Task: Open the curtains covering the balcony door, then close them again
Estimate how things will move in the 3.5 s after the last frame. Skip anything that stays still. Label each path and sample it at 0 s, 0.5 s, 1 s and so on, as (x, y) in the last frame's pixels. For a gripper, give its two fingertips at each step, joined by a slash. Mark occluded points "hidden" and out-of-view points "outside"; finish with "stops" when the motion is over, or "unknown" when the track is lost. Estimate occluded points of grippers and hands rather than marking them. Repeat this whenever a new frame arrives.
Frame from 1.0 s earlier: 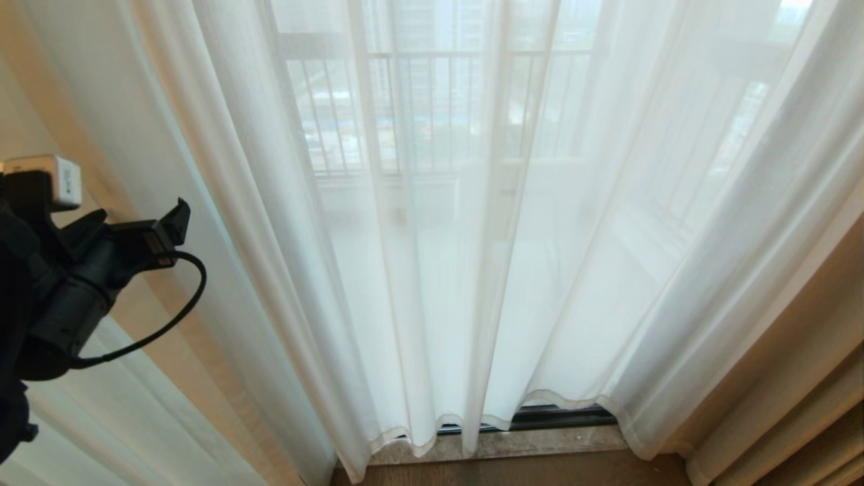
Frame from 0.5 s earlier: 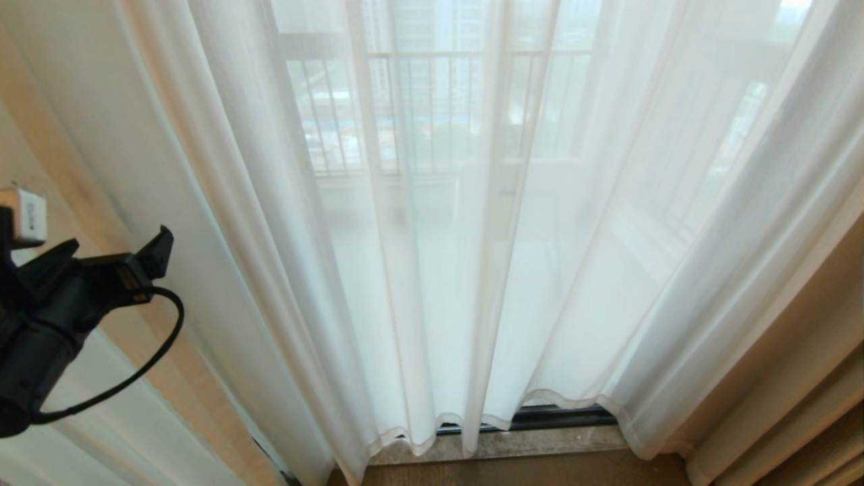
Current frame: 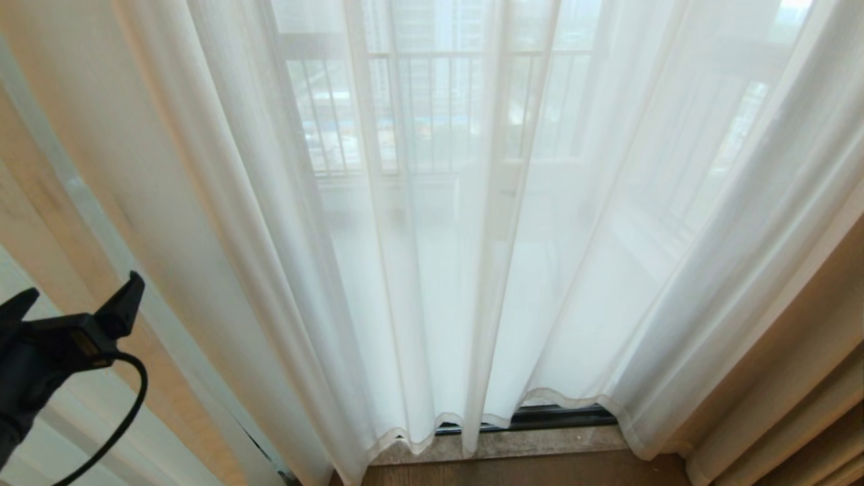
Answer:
robot's left gripper: (44, 287)/(144, 271) (55, 327)/(83, 322) (44, 398)/(47, 398) (54, 458)/(57, 458) outside outside stops

